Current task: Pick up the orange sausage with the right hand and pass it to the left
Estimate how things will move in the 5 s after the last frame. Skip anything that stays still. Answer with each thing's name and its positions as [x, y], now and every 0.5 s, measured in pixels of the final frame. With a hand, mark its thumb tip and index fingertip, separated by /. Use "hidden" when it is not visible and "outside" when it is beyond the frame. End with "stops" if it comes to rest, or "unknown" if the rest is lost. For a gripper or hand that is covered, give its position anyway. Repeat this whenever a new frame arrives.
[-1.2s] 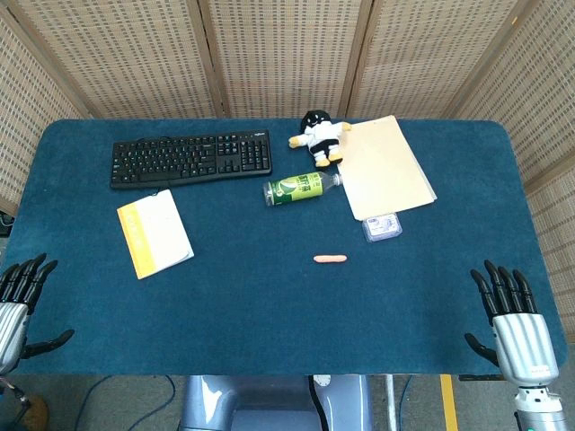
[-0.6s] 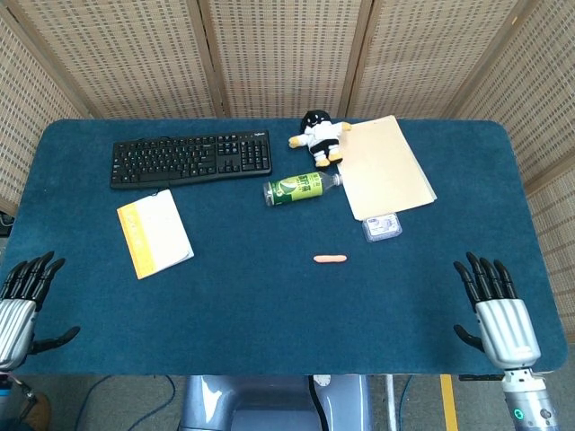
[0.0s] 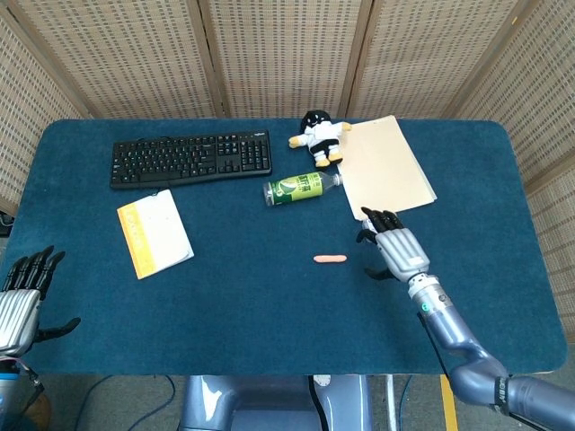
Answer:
orange sausage: [330, 259] [330, 259] [330, 259] [330, 259] [330, 259] [327, 259] [304, 255] [262, 247] [247, 258] stops
left robot hand: [79, 320]/[64, 252] [82, 318]/[67, 251] [81, 317]/[66, 251] [80, 317]/[65, 251] [80, 317]/[65, 251] [81, 315]/[66, 248] [92, 298]/[85, 233] [128, 260]/[146, 202] [190, 262]/[209, 229] [218, 266]/[231, 244] [235, 267]/[245, 251]
right robot hand: [366, 269]/[358, 241] [347, 261]/[341, 244] [343, 264]/[337, 249] [338, 264]/[335, 252] [336, 264]/[333, 254] [332, 263]/[330, 254] [309, 259]/[307, 250] [269, 252]/[268, 242] [252, 262]/[252, 254] stops

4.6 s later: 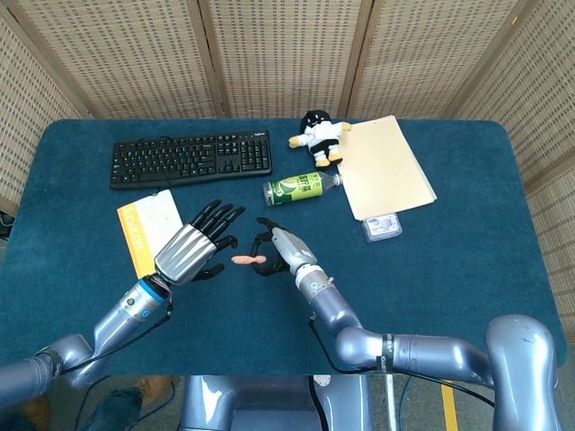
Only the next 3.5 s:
orange sausage: [249, 260] [250, 260] [252, 258] [254, 258] [255, 257] [257, 256] [257, 251] [257, 245]
left robot hand: [223, 266]/[234, 246] [238, 268]/[247, 252] [244, 265]/[250, 253] [248, 263]/[252, 253] [249, 263]/[253, 252] [249, 261]/[253, 250] [244, 253]/[247, 243] [236, 244]/[239, 234]
right robot hand: [254, 264]/[253, 256] [255, 264]/[255, 255] [257, 263]/[257, 254] [259, 262]/[259, 253] [261, 261]/[260, 252] [264, 261]/[264, 251] [273, 258]/[273, 249] [283, 257]/[283, 248]

